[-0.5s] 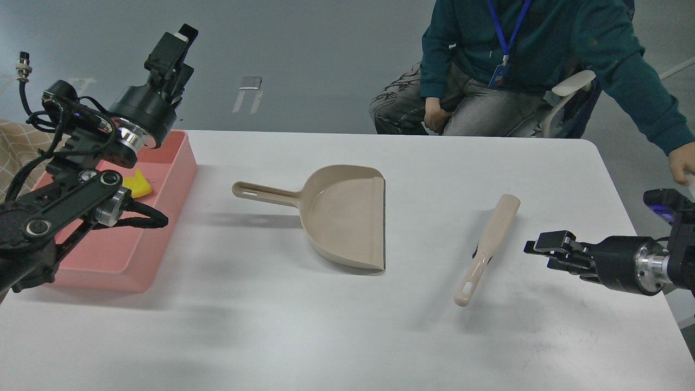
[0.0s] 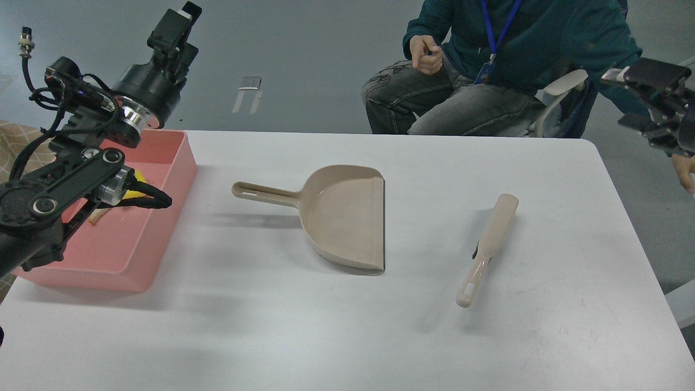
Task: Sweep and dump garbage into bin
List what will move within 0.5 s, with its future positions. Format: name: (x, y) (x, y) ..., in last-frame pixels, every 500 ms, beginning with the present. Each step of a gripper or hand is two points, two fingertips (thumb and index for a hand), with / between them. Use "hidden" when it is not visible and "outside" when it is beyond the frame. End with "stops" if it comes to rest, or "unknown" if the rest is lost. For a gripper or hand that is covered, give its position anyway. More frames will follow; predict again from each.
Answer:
hand on the left: (438, 49)/(417, 66) (424, 59)/(406, 77)
robot's left gripper: (194, 7)/(192, 44) outside/(209, 25)
robot's right gripper: (608, 72)/(622, 115) outside

